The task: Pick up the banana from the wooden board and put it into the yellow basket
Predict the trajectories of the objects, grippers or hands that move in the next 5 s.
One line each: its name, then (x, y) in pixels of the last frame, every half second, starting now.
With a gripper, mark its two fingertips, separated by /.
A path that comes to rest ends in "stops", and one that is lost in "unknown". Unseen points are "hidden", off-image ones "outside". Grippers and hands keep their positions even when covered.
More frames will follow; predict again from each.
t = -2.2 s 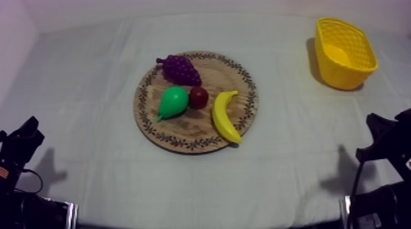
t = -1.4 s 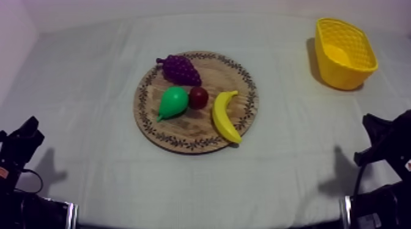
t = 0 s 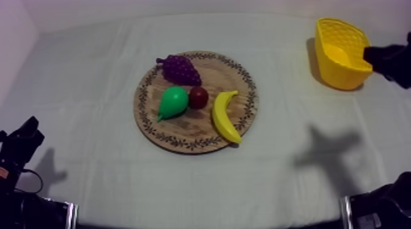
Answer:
yellow toy banana: (224, 117) (224, 117) (224, 117) (224, 117) (224, 117) (224, 117) (224, 117) (224, 117) (225, 117) (228, 106) (244, 65)
robot's right gripper: (364, 54)/(364, 54) (310, 51)/(311, 51) (272, 98)/(275, 97) (268, 82)/(278, 81) (237, 92)/(279, 84) (227, 93)/(268, 88) (214, 110)/(251, 102) (212, 115)/(244, 107) (211, 115)/(229, 109) (211, 110)/(226, 106) (229, 63)/(244, 62)

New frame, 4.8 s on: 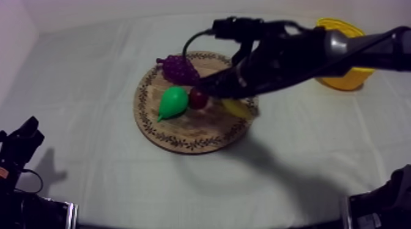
yellow toy banana: (231, 95) (277, 32) (334, 14) (359, 28) (354, 37) (349, 45) (345, 58) (344, 61) stops
robot's right gripper: (218, 93)/(233, 90) (263, 17)/(277, 18) (331, 4)/(343, 7) (355, 31)/(366, 34) (346, 35)/(357, 37) (339, 41)/(352, 43) (346, 37)/(356, 40) (372, 46)/(373, 47) (378, 76)/(379, 76) (370, 113)/(371, 113) (374, 120)/(374, 120)

